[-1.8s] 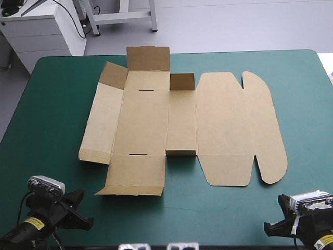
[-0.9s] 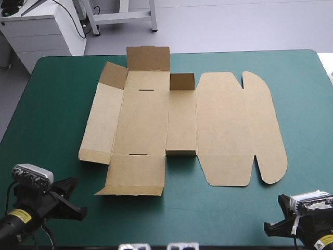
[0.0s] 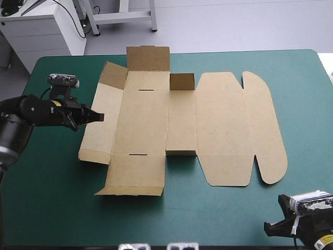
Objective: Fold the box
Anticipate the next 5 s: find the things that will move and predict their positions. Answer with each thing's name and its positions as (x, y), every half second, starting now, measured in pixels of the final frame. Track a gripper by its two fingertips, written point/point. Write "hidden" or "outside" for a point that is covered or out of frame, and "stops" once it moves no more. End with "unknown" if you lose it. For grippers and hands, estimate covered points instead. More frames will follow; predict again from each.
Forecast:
brown cardboard box: (183, 123) (183, 123) (183, 123) (183, 123) (183, 123) (184, 123) (186, 123) (182, 123) (187, 138) (196, 158) (204, 167)
left gripper: (89, 110)/(87, 119) (78, 105)/(75, 110) (79, 116)/(74, 121) (92, 121)/(87, 128) (106, 125)/(99, 133) (116, 125)/(110, 132) (113, 128)/(111, 130) (114, 113)/(112, 115) (128, 98)/(127, 97) (152, 96)/(152, 93) (174, 100)/(174, 98)

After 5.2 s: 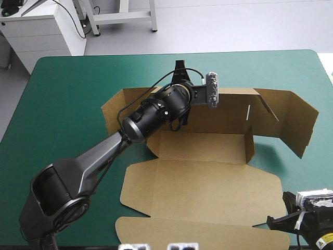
brown cardboard box: (207, 168) (209, 169) (214, 170) (214, 170) (212, 170) (210, 171) stops
left gripper: (180, 101)/(180, 98) (186, 104)/(186, 101) (193, 108)/(193, 105) (193, 108)/(193, 105) (194, 107)/(194, 105) stops
right gripper: (285, 192)/(283, 204) (294, 163)/(292, 175) (287, 97)/(285, 107) (283, 79)/(282, 91) (274, 97)/(273, 106) (264, 115)/(263, 121) (249, 131)/(250, 135) (241, 136)/(242, 140) (255, 148)/(257, 153) (252, 163)/(254, 168) (240, 151)/(242, 156)

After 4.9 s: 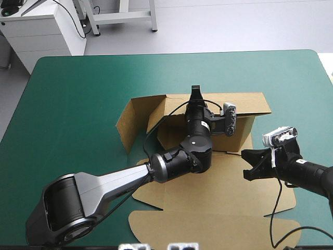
brown cardboard box: (208, 171) (208, 171) (210, 171) (212, 170) (213, 170) stops
right gripper: (241, 153)/(243, 157) (229, 140)/(232, 144) (249, 135)/(250, 142) (269, 131)/(268, 139) (280, 128)/(279, 138) (277, 123)/(276, 133) (296, 102)/(294, 113) (310, 84)/(308, 96) (310, 74)/(307, 90) (293, 87)/(291, 96) (279, 105)/(278, 110)

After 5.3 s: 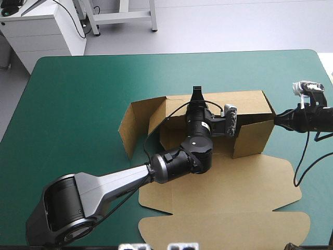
brown cardboard box: (215, 170) (215, 170) (217, 169) (219, 168) (221, 168) (222, 167) (219, 164) (216, 161) (216, 161) (200, 163) (190, 167)
left gripper: (197, 107)/(197, 104) (197, 107)/(197, 104) (198, 107)/(198, 104) (198, 107)/(198, 104) (199, 107)/(199, 104) (206, 115)/(207, 100) (225, 134)/(227, 115) (235, 142)/(239, 122) (196, 106)/(201, 85) (88, 67)/(87, 50) (67, 81)/(66, 66)
right gripper: (273, 118)/(274, 122) (270, 130)/(270, 134) (264, 125)/(266, 130) (258, 120)/(262, 125) (252, 116)/(258, 120) (255, 114)/(260, 118) (256, 112)/(260, 116) (255, 111)/(259, 115) (252, 110)/(257, 115) (234, 107)/(238, 111) (226, 113)/(230, 115)

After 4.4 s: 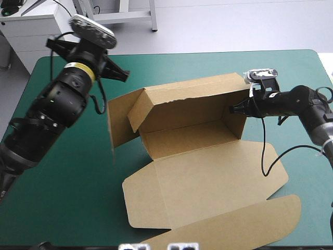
brown cardboard box: (201, 162) (191, 166) (181, 169) (174, 165) (173, 167) (173, 168) (175, 167) (178, 153) (179, 130) (175, 121) (170, 121)
left gripper: (91, 66)/(90, 48) (70, 80)/(68, 64) (50, 93)/(47, 80) (52, 93)/(49, 80) (53, 93)/(50, 81) (53, 94)/(51, 82) (54, 94)/(52, 82) (47, 90)/(46, 80) (36, 82)/(40, 75) (67, 72)/(67, 69) (83, 71)/(82, 68)
right gripper: (235, 107)/(239, 110) (227, 112)/(231, 114) (218, 117)/(223, 118) (210, 108)/(216, 108) (213, 88)/(221, 88) (211, 95)/(221, 96) (211, 116)/(220, 115) (214, 110)/(221, 109) (222, 87)/(227, 87) (224, 70)/(229, 72) (212, 69)/(217, 71)

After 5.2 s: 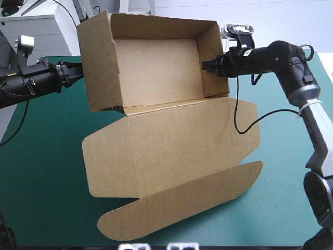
brown cardboard box: (168, 121) (165, 125) (162, 128) (164, 132) (167, 137) (170, 145) (171, 156) (172, 168) (172, 173) (174, 175) (178, 174)
left gripper: (90, 70)/(89, 67) (96, 77)/(95, 74) (102, 84)/(101, 80) (107, 93)/(107, 88) (111, 102)/(111, 97) (116, 109)/(115, 105) (122, 113)/(117, 111) (127, 118)/(119, 118) (131, 126)/(125, 126) (138, 131)/(126, 130) (144, 124)/(124, 123)
right gripper: (207, 68)/(212, 70) (200, 70)/(205, 72) (194, 72)/(199, 73) (192, 77)/(197, 78) (192, 82)/(197, 83) (195, 91)/(200, 92) (203, 105)/(207, 105) (210, 118)/(214, 117) (210, 128)/(214, 128) (209, 130)/(218, 129) (207, 118)/(223, 117)

